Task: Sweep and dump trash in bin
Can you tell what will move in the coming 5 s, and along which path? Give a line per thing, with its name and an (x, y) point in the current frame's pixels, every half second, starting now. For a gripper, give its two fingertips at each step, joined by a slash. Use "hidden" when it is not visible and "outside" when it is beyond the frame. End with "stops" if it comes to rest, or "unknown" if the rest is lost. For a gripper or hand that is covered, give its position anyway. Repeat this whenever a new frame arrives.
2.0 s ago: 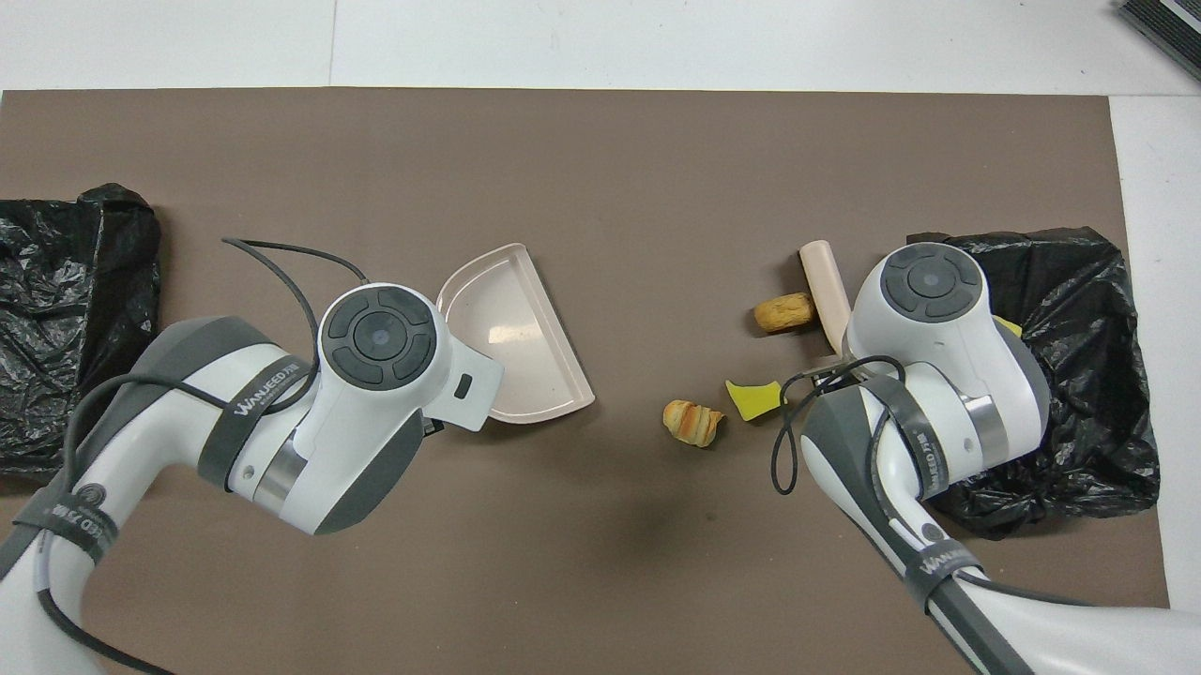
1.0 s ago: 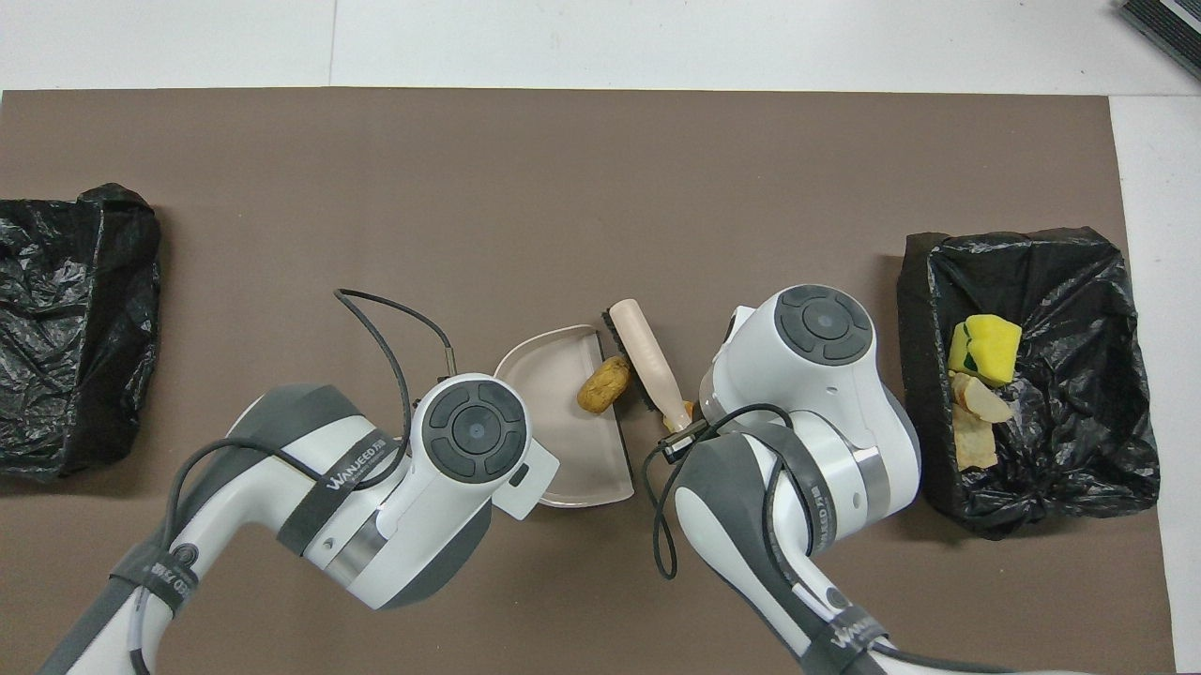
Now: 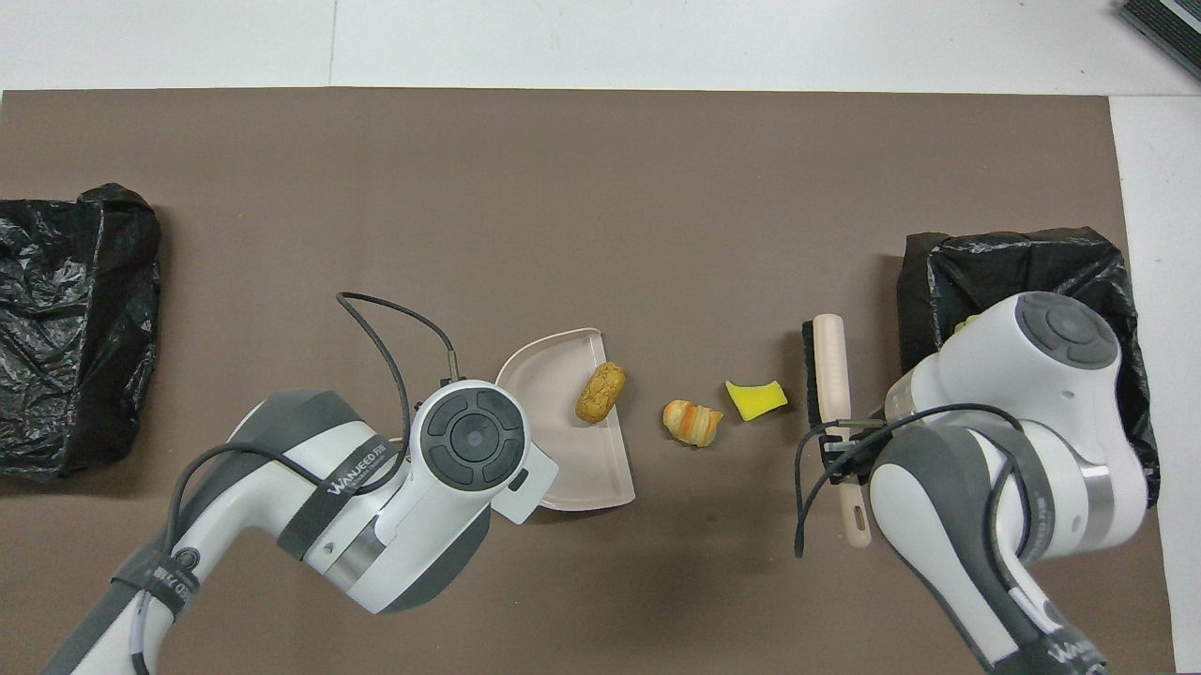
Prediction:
beige dustpan: (535, 422) (535, 424) (533, 431) (528, 435) (518, 430) (476, 407) (390, 365) (140, 295) (9, 274) (4, 290) (3, 313)
beige hand brush: (837, 429) (767, 457) (652, 458) (586, 470) (622, 465) (645, 467) (633, 485) (549, 570) stops
brown potato-like piece: (600, 392) (602, 394) (584, 394) (537, 390) (525, 382) (480, 358) (390, 315) (145, 250) (0, 225) hidden hidden
yellow sponge piece: (756, 398) (721, 403) (609, 418) (545, 431) (564, 407) (543, 362) (455, 316) (195, 245) (27, 225) (0, 240) (14, 272)
striped bread piece: (692, 422) (685, 426) (616, 468) (558, 476) (568, 478) (530, 461) (444, 422) (219, 357) (55, 341) (12, 348) (16, 367)
robot's left gripper: (460, 450)/(457, 425) (462, 451)/(459, 426) (467, 454)/(465, 429) (461, 443)/(461, 418) (438, 420)/(442, 396) (421, 409)/(425, 385) (293, 358)/(297, 332) (42, 319)/(41, 290) outside outside outside
robot's right gripper: (854, 474)/(834, 473) (784, 499)/(765, 499) (667, 502)/(648, 503) (587, 521)/(569, 520) (648, 509)/(628, 509) (666, 509)/(646, 510) (652, 532)/(631, 533) (568, 621)/(547, 623) (556, 616)/(536, 618) (607, 551)/(538, 549) (725, 444)/(640, 448)

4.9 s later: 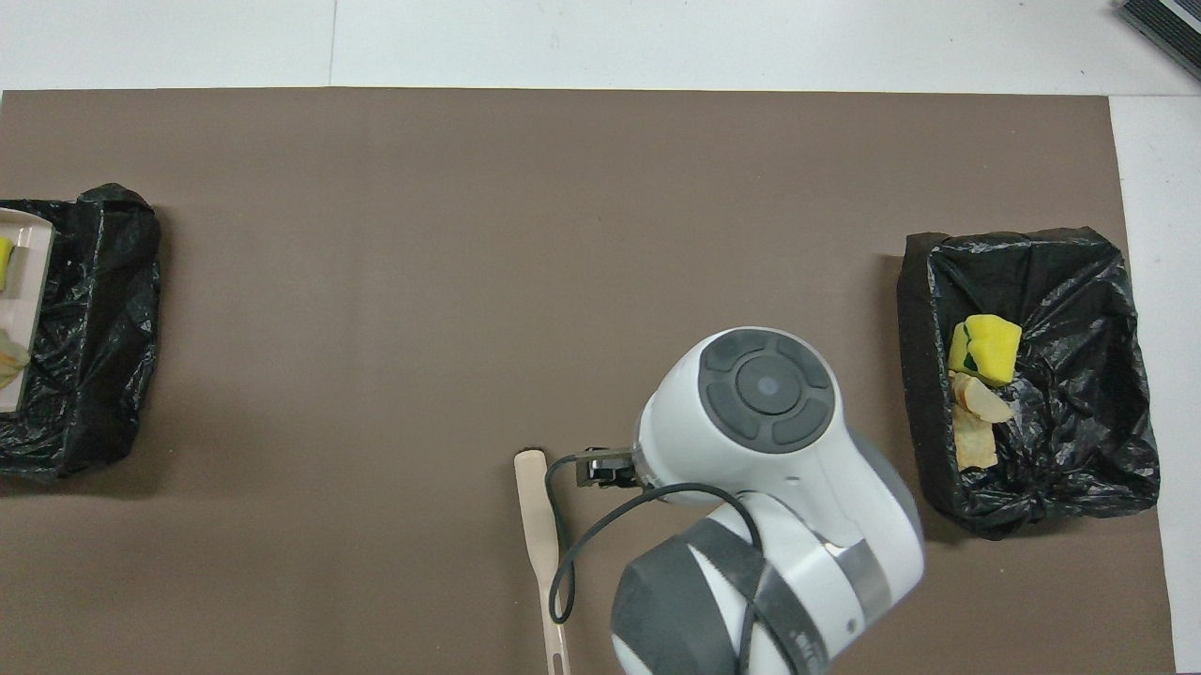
beige dustpan: (4, 311) (2, 319) hidden (9, 246) (170, 261) (382, 272) (503, 274) (537, 281) stops
yellow sponge piece: (0, 263) (48, 294) (51, 294) hidden hidden hidden (51, 294) (51, 294) (51, 294) (51, 294) hidden
striped bread piece: (4, 358) (44, 390) (54, 390) (54, 390) (54, 390) (54, 390) (54, 390) (54, 390) (54, 390) (54, 390) hidden
robot's left gripper: outside outside outside outside (33, 261)/(33, 229) (296, 329)/(283, 304) (463, 337)/(439, 324) (519, 335)/(494, 330) (544, 334)/(521, 332) (560, 327)/(515, 327) (520, 290)/(444, 286)
robot's right gripper: (687, 479)/(603, 482) (825, 388)/(740, 388) (968, 327)/(878, 317) (1143, 302)/(1049, 284) outside/(1125, 304) (1199, 331)/(1097, 311) outside/(1102, 305) outside/(1098, 304) (1196, 319)/(1091, 307) (1182, 319)/(1079, 307) (1182, 319)/(1079, 307)

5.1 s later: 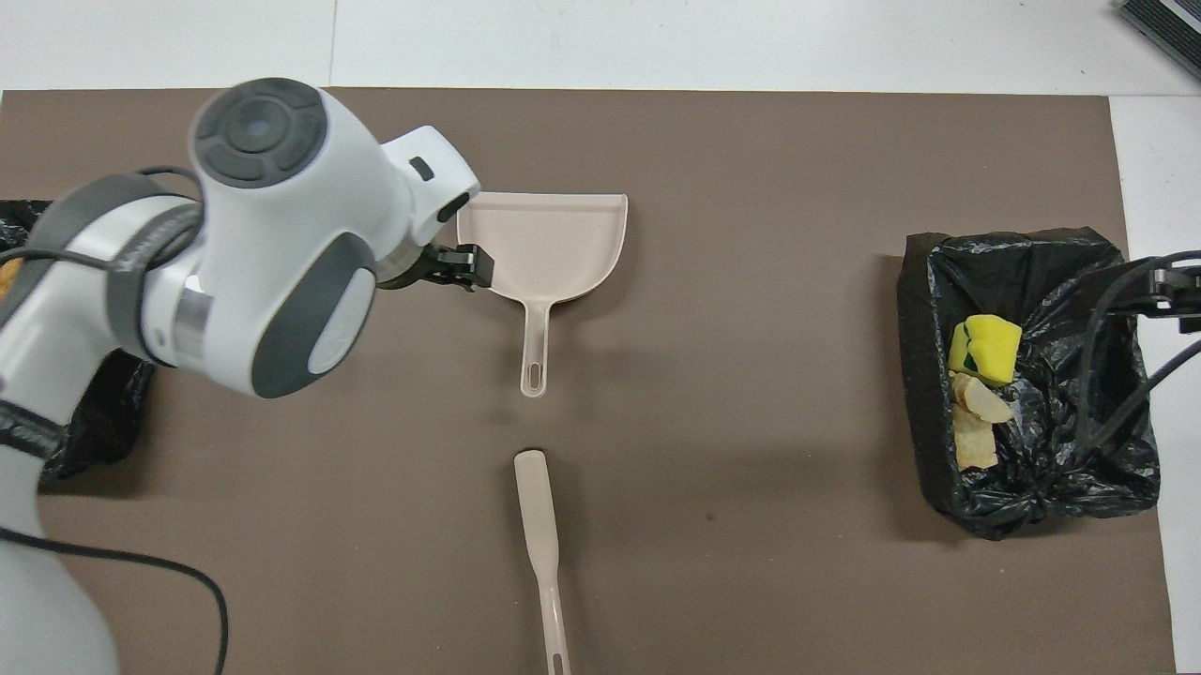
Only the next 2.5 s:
robot's left gripper: (474, 279)/(393, 273) (321, 279)/(227, 271) (200, 295)/(100, 282) (125, 295)/(17, 285) (64, 279)/outside (67, 315)/outside

